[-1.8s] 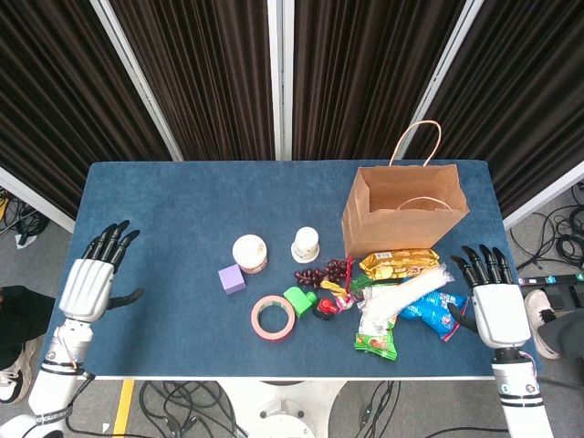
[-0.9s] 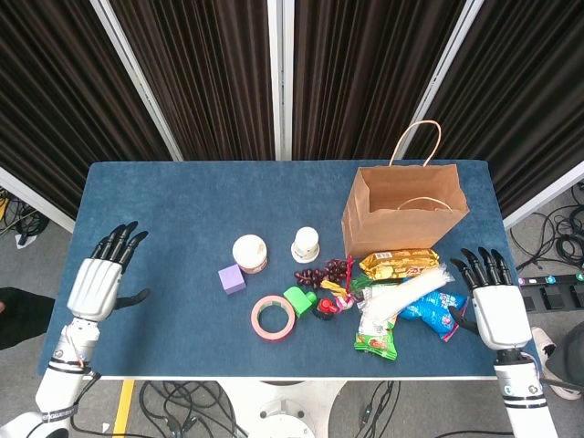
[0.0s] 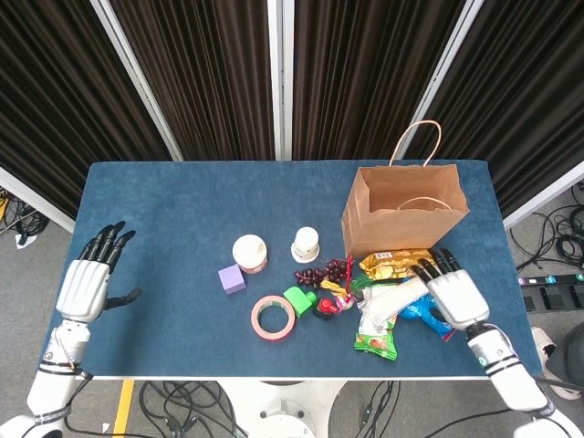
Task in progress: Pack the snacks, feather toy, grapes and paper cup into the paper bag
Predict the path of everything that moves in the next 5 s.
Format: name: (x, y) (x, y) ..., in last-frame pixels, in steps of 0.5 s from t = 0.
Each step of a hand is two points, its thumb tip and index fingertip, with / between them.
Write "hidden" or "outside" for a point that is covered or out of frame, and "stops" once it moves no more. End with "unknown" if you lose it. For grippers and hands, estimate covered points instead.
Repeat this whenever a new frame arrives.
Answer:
clear plastic pack of straws: (407, 293) (407, 293) (407, 292) (407, 290) (404, 269) (400, 223) (405, 169) (404, 162) (400, 171) (395, 180) (399, 183)
right robot hand: (431, 311)/(412, 267) (411, 313)/(390, 276) (409, 308)/(391, 276) (408, 303)/(392, 274) (406, 284)/(390, 250) (399, 241)/(385, 199) (400, 190)/(391, 144) (398, 181)/(393, 139) (394, 188)/(393, 151) (389, 193)/(395, 157) (384, 193)/(392, 140)

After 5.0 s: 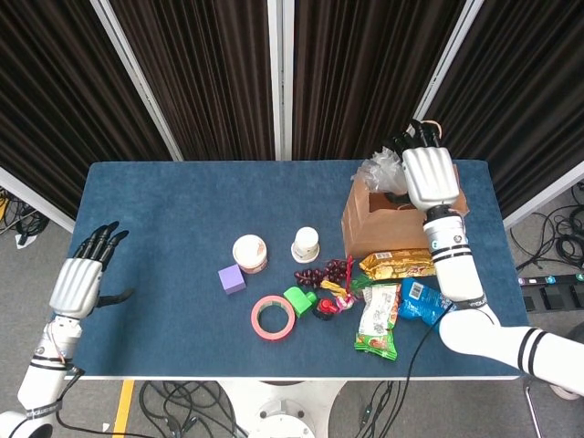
clear plastic pack of straws: (399, 183) (412, 200) hidden (415, 202) stops
right robot hand: (384, 193)/(392, 140) (389, 199)/(399, 138) (375, 193)/(380, 128) (361, 268)/(334, 214) (412, 317)/(396, 262) (433, 325)/(438, 271) (432, 326)/(442, 275) (428, 326)/(438, 278) (424, 326)/(433, 280) (421, 324)/(427, 287) (422, 322)/(426, 291)

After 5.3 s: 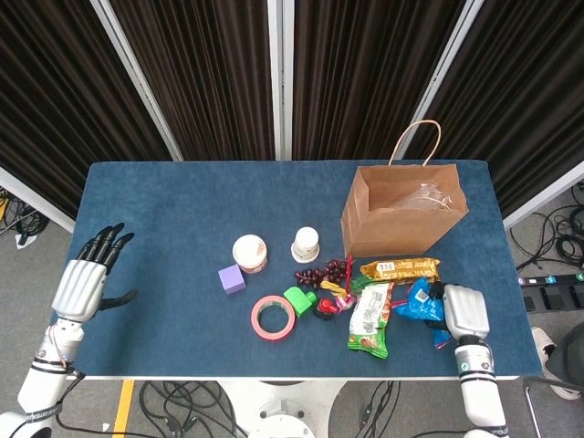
blue snack bag: (427, 309) (438, 269) (433, 204) (426, 162) (418, 163) (419, 174) (411, 187) hidden hidden hidden hidden
left robot hand: (136, 292)/(133, 235) (139, 291)/(137, 233) (142, 291)/(139, 232) (143, 292)/(139, 233) (148, 294)/(140, 234) (147, 295)/(139, 235) (147, 292)/(140, 232) (149, 292)/(143, 231) (146, 292)/(141, 232) (141, 293)/(138, 234) (139, 293)/(137, 235)
right robot hand: (426, 321)/(430, 289) (440, 288)/(446, 248) (437, 229)/(443, 184) (435, 187)/(437, 141) (426, 186)/(422, 136) (418, 193)/(422, 141) (413, 185)/(414, 121) (393, 206)/(390, 140) (386, 272)/(365, 219) (412, 308)/(390, 264) (425, 302)/(409, 261)

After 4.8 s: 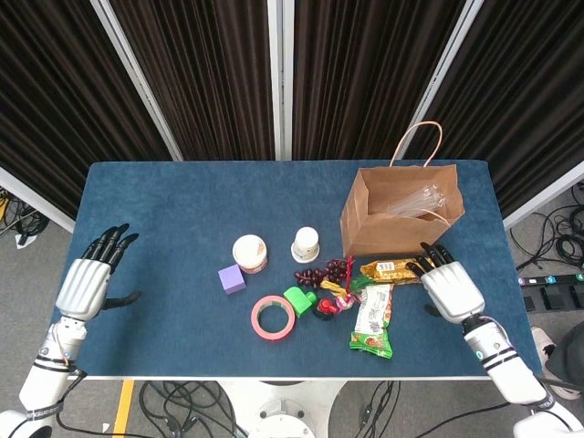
gold snack pack: (400, 270) (400, 270) (400, 270) (400, 270) (399, 270) (399, 270) (399, 271) (398, 273) (400, 271) (395, 263) (346, 240)
left robot hand: (141, 293)/(138, 235) (137, 294)/(136, 236) (135, 293)/(135, 236) (135, 293)/(134, 235) (134, 293)/(133, 236) (133, 294)/(132, 237) (131, 295)/(130, 237) (127, 295)/(126, 236) (130, 294)/(129, 236) (134, 292)/(132, 234) (135, 290)/(132, 232)
right robot hand: (425, 307)/(407, 265) (424, 296)/(412, 255) (418, 296)/(409, 254) (411, 294)/(403, 253) (407, 292)/(401, 252) (404, 292)/(399, 251) (401, 290)/(396, 253) (399, 286)/(396, 256) (399, 283)/(397, 255) (396, 277)/(393, 246) (352, 258)/(343, 219)

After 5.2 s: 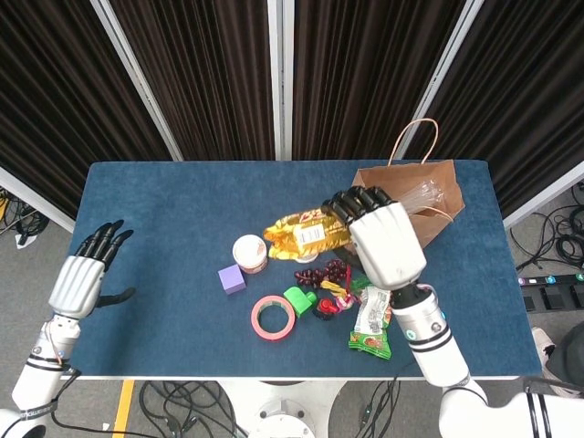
gold snack pack: (327, 231) (400, 155) (410, 159) (412, 168) (429, 176) (430, 184) (413, 193) (399, 196) stops
left robot hand: (135, 289)/(132, 231) (130, 287)/(126, 228) (125, 288)/(120, 229) stops
right robot hand: (334, 250)/(323, 208) (401, 178)/(404, 135) (412, 177)/(416, 137) (414, 184)/(414, 149) (424, 193)/(417, 154) (422, 200)/(412, 162) (415, 191)/(407, 139) (397, 195)/(386, 129) (360, 270)/(333, 210) (396, 327)/(368, 276) (402, 336)/(379, 285)

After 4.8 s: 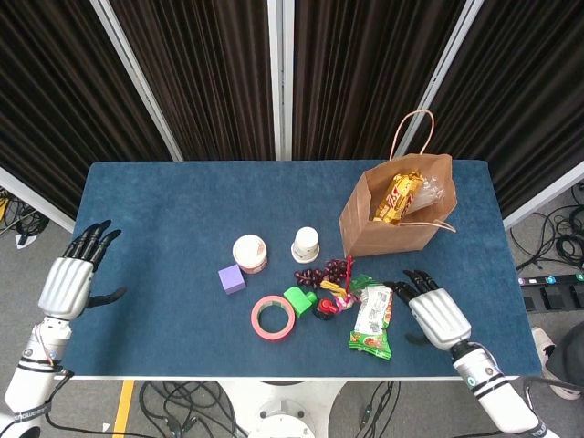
green and white snack bag: (372, 320) (372, 320) (372, 320) (372, 320) (371, 321) (371, 320) (376, 318) (379, 309) (365, 282) (348, 217) (399, 173)
left robot hand: (126, 289)/(120, 231) (121, 289)/(116, 231) (120, 290)/(114, 232) (117, 289)/(110, 232) (112, 288)/(105, 231) (109, 287)/(99, 229) stops
right robot hand: (406, 337)/(384, 284) (395, 335)/(370, 286) (390, 343)/(363, 293) (388, 342)/(361, 291) (386, 338)/(365, 287) (386, 332)/(363, 289) (387, 325)/(368, 290) (391, 316)/(372, 279) (383, 294)/(361, 246) (367, 239)/(345, 181) (416, 197)/(409, 136)

